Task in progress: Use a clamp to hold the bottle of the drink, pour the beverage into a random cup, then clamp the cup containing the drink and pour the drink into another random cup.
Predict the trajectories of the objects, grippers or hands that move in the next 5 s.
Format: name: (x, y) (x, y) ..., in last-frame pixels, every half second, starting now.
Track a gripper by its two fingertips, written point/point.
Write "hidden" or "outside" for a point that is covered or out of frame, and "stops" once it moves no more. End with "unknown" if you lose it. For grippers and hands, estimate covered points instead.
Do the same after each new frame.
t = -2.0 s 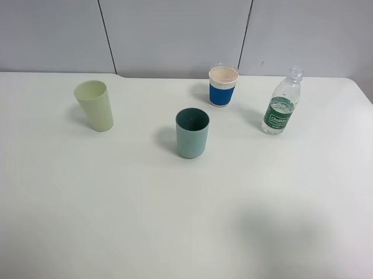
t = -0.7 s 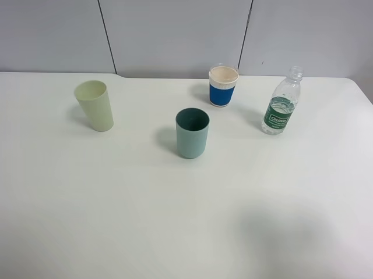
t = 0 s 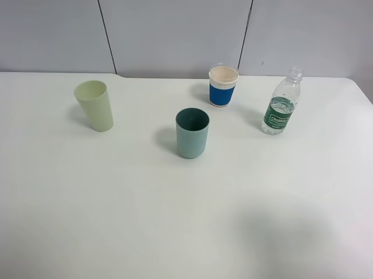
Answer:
right gripper: outside outside outside outside outside outside (318, 115)/(333, 94) (306, 118)/(324, 100) (285, 124)/(309, 110) (266, 123)/(293, 106) (258, 120)/(286, 104)

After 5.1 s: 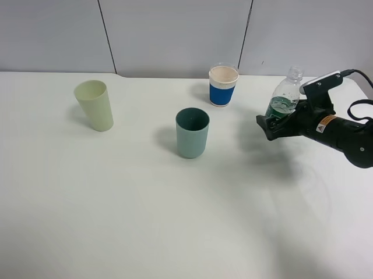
clear water bottle with green label: (282, 104) (282, 103) (278, 105) (282, 98) (295, 80) (282, 72) (263, 66) (244, 75) (230, 81) (230, 76) (230, 78)
right gripper: (258, 119)/(286, 103) (257, 114)/(285, 101) (264, 112)/(280, 103) (267, 107)/(283, 97) (277, 94)/(294, 83) (267, 89)/(287, 76) (250, 81)/(270, 66) (237, 89)/(252, 68) (228, 95)/(238, 68) (232, 92)/(235, 62) (236, 93)/(230, 60)

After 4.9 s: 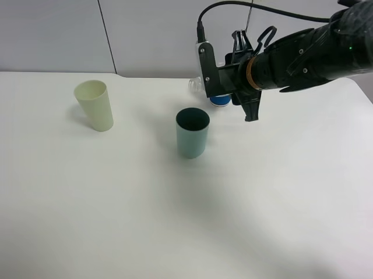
clear water bottle with green label: (230, 78) (230, 77) (229, 75) (229, 74) (229, 74) (229, 73) (226, 69) (222, 64) (218, 58) stops
right gripper: (235, 94)/(231, 60) (238, 91)/(228, 60) (240, 88)/(225, 59) (240, 86)/(223, 59) (240, 85)/(223, 59) (241, 83)/(222, 59) (239, 79)/(219, 55) (236, 72)/(213, 50) (232, 66)/(208, 44) (232, 61)/(206, 44) (234, 57)/(205, 47)

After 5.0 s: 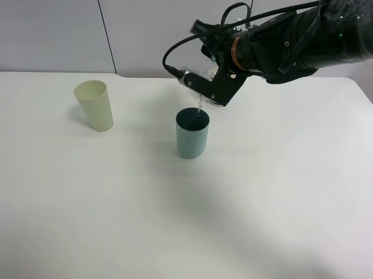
clear water bottle with green label: (219, 57) (220, 57) (220, 70) (227, 46) (235, 23) (289, 40) (311, 68) (288, 95) (281, 111) (281, 115) (281, 115)
right gripper: (234, 57)/(205, 48) (235, 56)/(205, 49) (226, 84)/(216, 49) (223, 58)/(231, 36) (219, 32)/(246, 22) (267, 53)/(294, 45) (288, 76)/(314, 72) (271, 102)/(294, 97) (264, 115)/(287, 111) (258, 118)/(286, 112) (256, 109)/(290, 104)

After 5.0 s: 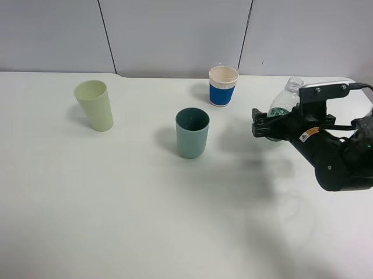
right gripper: (254, 113)/(287, 108) (277, 70)/(329, 61) (334, 13)/(372, 12) outside outside outside outside outside outside outside outside

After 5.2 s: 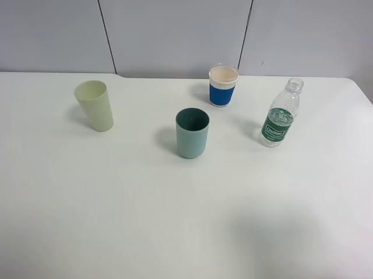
left gripper: outside outside outside outside outside outside outside (63, 175)/(27, 157) (117, 181)/(78, 156) (145, 161)/(109, 142) (169, 152)/(137, 135)

